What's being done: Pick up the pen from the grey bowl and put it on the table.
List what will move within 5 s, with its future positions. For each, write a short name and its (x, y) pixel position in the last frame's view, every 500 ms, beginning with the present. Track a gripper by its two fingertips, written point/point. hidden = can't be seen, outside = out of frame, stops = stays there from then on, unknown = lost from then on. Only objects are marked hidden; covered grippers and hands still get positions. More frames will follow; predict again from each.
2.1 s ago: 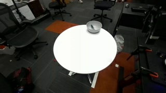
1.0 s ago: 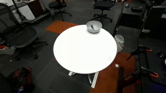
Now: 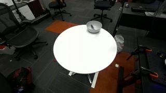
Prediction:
gripper: (121, 3)/(111, 4) (113, 4)/(103, 5) (107, 8)/(98, 9) (103, 12)/(94, 13) (100, 16)/(92, 18) (100, 19)/(92, 21) (99, 20)/(92, 22) (100, 21)/(92, 23) (99, 22)/(92, 24) (98, 23)/(91, 25) (97, 24)/(90, 26)

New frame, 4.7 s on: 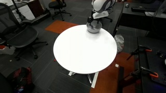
teal and black pen: (93, 28) (93, 28) (93, 28) (94, 28) (95, 26) (97, 25) (99, 24) (99, 29) (99, 33) (98, 38) (98, 42)
gripper: (98, 23)/(91, 25) (97, 25)/(90, 27) (95, 27)/(92, 28) (94, 27)/(93, 28) (95, 24)/(93, 24) (97, 20)/(95, 20) (96, 22)/(95, 23) (95, 28)/(94, 29) (95, 32)/(94, 34) (95, 36)/(94, 37) (96, 35)/(94, 39)

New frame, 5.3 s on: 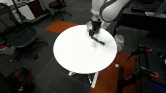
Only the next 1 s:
gripper: (97, 33)/(92, 38) (99, 28)/(94, 33) (106, 21)/(100, 27)

